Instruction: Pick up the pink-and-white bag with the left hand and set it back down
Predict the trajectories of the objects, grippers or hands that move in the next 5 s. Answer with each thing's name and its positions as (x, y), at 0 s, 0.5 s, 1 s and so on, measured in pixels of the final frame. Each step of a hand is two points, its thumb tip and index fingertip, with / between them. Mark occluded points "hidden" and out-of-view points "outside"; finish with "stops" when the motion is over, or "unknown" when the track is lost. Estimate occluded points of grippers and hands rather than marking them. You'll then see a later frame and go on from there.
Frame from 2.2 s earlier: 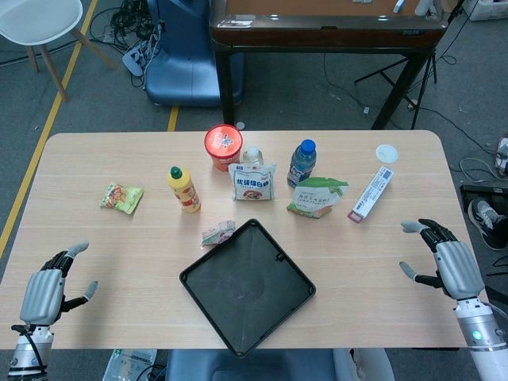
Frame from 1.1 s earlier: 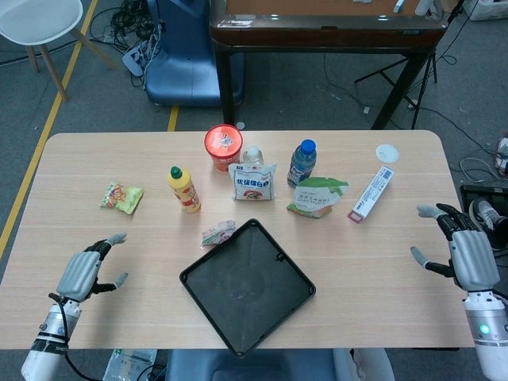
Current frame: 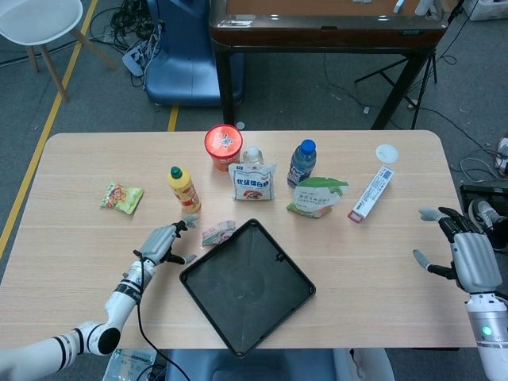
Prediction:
pink-and-white bag: (219, 233) (219, 233) (219, 233) (219, 233) (218, 231) (209, 226) (208, 240) (208, 259) (209, 263) (203, 258) (198, 255)
left robot hand: (195, 256)/(197, 217) (208, 252)/(210, 214) (216, 247)/(217, 211) (221, 246)/(221, 211) (218, 241)/(221, 217) (206, 236)/(209, 215) (203, 244)/(209, 224) (203, 256)/(213, 237) (202, 260)/(216, 239) (197, 257)/(213, 238) (194, 254)/(211, 237)
right robot hand: (414, 251)/(419, 210) (418, 251)/(424, 211) (421, 251)/(427, 211) (423, 251)/(430, 211) (425, 252)/(431, 211) (422, 250)/(429, 211) (419, 251)/(425, 212) (417, 253)/(422, 214) (419, 255)/(425, 214) stops

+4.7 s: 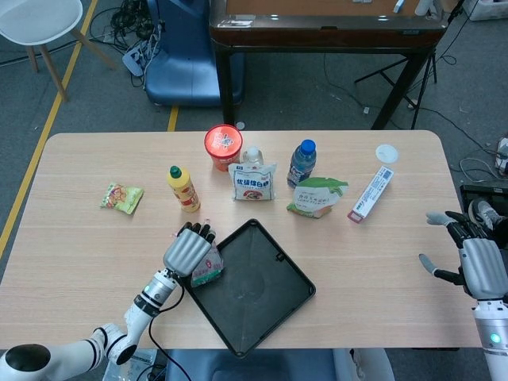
pink-and-white bag: (200, 256) (197, 254) (203, 256) (203, 248) (200, 242) (195, 241) (198, 236) (201, 239) (202, 241) (200, 239) (202, 243)
left robot hand: (195, 255)/(212, 237) (193, 253)/(210, 237) (197, 254)/(210, 233) (198, 253)/(203, 228) (194, 249)/(202, 228) (190, 249)/(198, 229) (198, 247)/(199, 222) (201, 250)/(200, 220) (202, 251)/(201, 215) (201, 246)/(201, 219) (200, 243)/(200, 215)

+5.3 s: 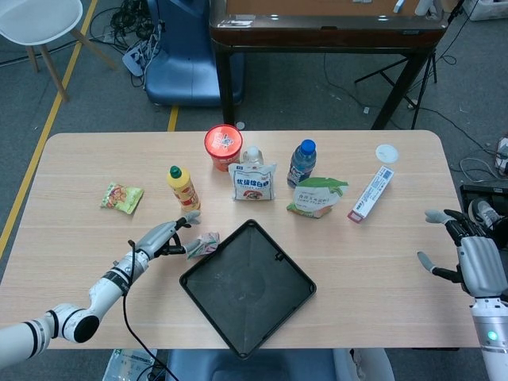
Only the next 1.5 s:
left robot hand: (199, 242)/(199, 212) (174, 229)/(172, 196) (109, 239)/(106, 201) (76, 275)/(67, 236)
right robot hand: (418, 252)/(425, 212) (419, 252)/(425, 211) (418, 252)/(421, 212) (402, 257)/(400, 218)

